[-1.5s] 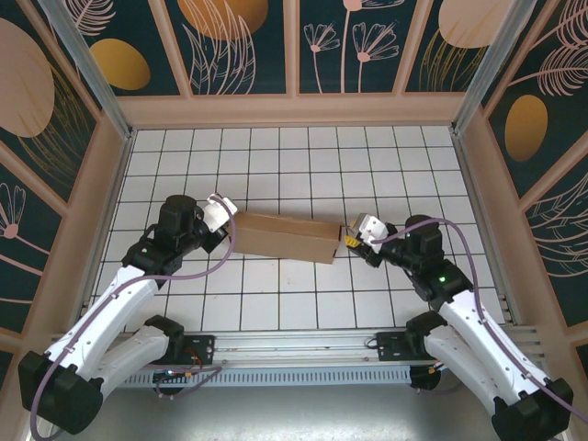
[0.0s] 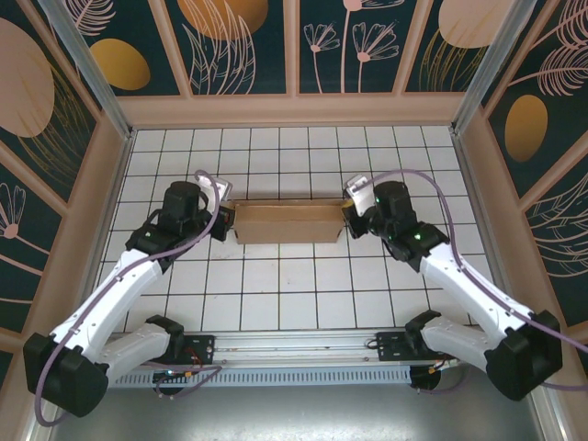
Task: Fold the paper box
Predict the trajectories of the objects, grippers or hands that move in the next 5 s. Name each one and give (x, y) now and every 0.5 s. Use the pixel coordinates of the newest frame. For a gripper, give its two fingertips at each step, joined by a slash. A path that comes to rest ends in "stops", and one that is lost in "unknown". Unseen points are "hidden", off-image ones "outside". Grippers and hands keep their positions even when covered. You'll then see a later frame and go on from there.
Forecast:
robot's right gripper: (344, 207)/(344, 207) (343, 195)/(343, 195) (342, 195)/(342, 195) (344, 199)/(344, 198) (343, 202)/(344, 202) (343, 202)/(344, 202) (342, 203)/(342, 203) (341, 205)/(341, 205) (344, 212)/(344, 212) (330, 206)/(344, 201) (340, 189)/(349, 189)

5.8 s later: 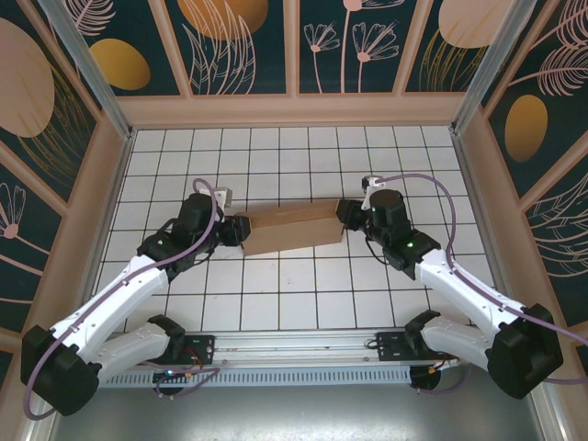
brown cardboard box: (290, 227) (291, 228) (292, 230) (292, 230) (291, 230) (290, 230) (289, 229) (287, 225) (289, 198) (291, 189) (292, 192)
robot's left gripper: (236, 223)/(247, 223) (237, 221)/(248, 221) (238, 228)/(255, 228) (233, 230)/(256, 231) (222, 209)/(245, 205) (227, 237)/(244, 231) (235, 230)/(243, 226) (234, 220)/(240, 218) (238, 183)/(245, 181) (242, 158)/(247, 157) (242, 191)/(248, 190)
robot's right gripper: (340, 203)/(346, 203) (341, 202)/(348, 203) (339, 200)/(346, 201) (340, 199)/(347, 201) (340, 199)/(347, 201) (339, 206)/(346, 207) (339, 207)/(345, 209) (333, 206)/(338, 207) (337, 185)/(341, 186) (340, 161)/(343, 162) (340, 197)/(344, 197)

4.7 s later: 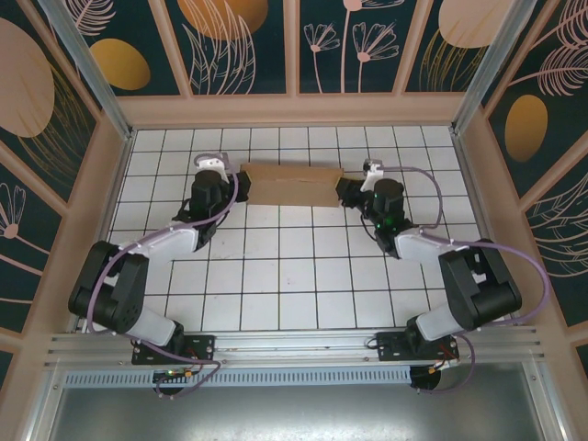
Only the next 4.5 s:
brown cardboard box: (292, 186) (292, 196) (291, 204) (293, 200) (294, 196) stops
robot's left gripper: (242, 175)/(246, 175) (242, 209)/(248, 208) (248, 231)/(257, 229) (250, 224)/(264, 222) (243, 204)/(272, 200) (184, 180)/(221, 179) (150, 211)/(183, 203) (155, 204)/(187, 198) stops
robot's right gripper: (338, 178)/(342, 179) (338, 213)/(343, 213) (336, 225)/(343, 225) (332, 215)/(343, 217) (325, 202)/(350, 204) (367, 172)/(402, 173) (406, 208)/(438, 215) (397, 195)/(428, 198) stops

